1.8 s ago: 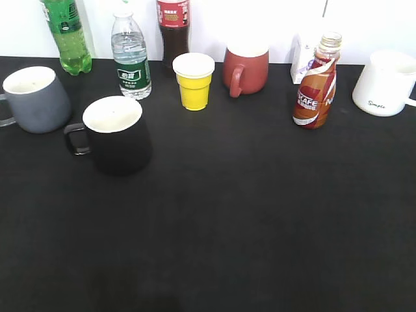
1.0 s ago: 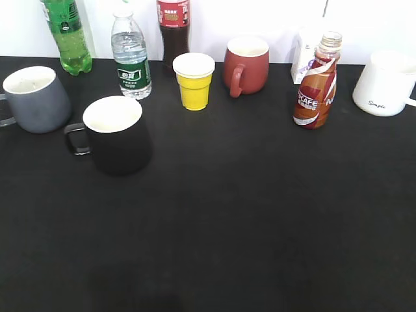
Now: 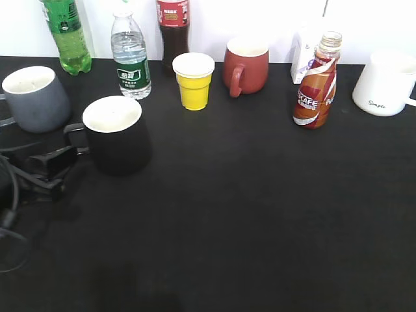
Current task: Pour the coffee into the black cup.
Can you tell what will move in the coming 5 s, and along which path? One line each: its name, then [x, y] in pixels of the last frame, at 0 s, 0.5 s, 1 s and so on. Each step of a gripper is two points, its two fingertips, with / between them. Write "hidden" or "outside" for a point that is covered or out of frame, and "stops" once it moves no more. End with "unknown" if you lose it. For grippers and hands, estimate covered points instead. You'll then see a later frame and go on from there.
black mug: [115, 135] [115, 134] [115, 134] [124, 127] [156, 104] [186, 87] [187, 94] [187, 94] [187, 95] [187, 95] [208, 107]
Nescafe coffee bottle: [317, 84] [317, 84] [317, 84] [317, 84] [317, 84] [317, 84] [317, 84] [318, 83] [319, 81] [321, 78] [319, 44]
robot's left gripper: [45, 150]/[71, 153] [50, 148]/[76, 149] [58, 135]/[83, 135] [90, 108]/[94, 108] [123, 74]/[126, 75] [165, 64]/[169, 65] [166, 64]/[169, 66] [167, 64]/[170, 66] [167, 65]/[170, 66] [166, 65]/[169, 66] [192, 73]/[195, 75]
robot's right gripper: outside outside outside outside outside outside outside [338, 117]/[372, 113] [299, 110]/[326, 102] [291, 101]/[314, 95] [286, 75]/[308, 57]

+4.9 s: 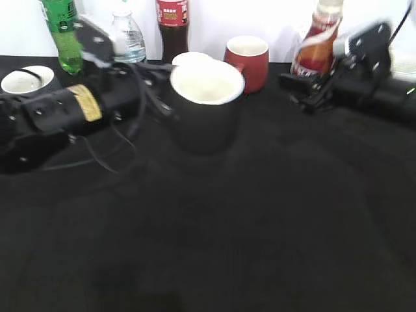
black mug: [203, 107] [238, 109] [268, 110] [267, 110] [267, 111] [264, 106] [246, 105] [204, 109] [161, 114] [132, 117] [129, 118]
Nescafe coffee bottle: [317, 47] [329, 31] [339, 18] [337, 18] [337, 19] [337, 17] [338, 14] [340, 10] [343, 5] [345, 3] [335, 32]
robot's left gripper: [184, 73]/[187, 75] [226, 57]/[229, 58] [244, 72]/[247, 74] [244, 72]/[247, 73] [243, 74]/[246, 76] [242, 78]/[245, 80] [211, 54]/[214, 56] [116, 79]/[119, 80] [108, 97]/[111, 97] [95, 108]/[109, 110] [69, 126]/[86, 130]
robot's right gripper: [283, 80]/[305, 67] [301, 42]/[320, 2] [315, 27]/outside [317, 26]/outside [322, 21]/outside [321, 21]/outside [301, 27]/[328, 5] [308, 17]/[336, 2] [308, 17]/[336, 1] [308, 17]/[336, 1] [306, 41]/[332, 32]

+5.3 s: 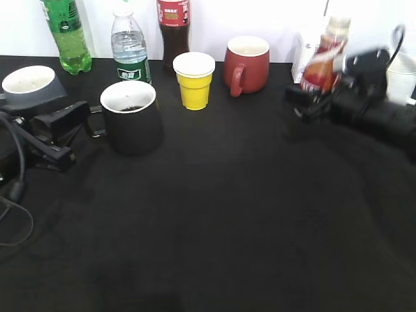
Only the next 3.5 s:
Nescafe coffee bottle: [323, 65] [317, 83] [316, 86] stops
robot's left gripper: [68, 103]/[85, 108] [70, 104]/[86, 109] [76, 133]/[92, 138] outside outside stops
robot's right gripper: [290, 95]/[313, 87] [287, 111]/[313, 103] [317, 128]/[350, 121] [387, 79]/outside outside stops

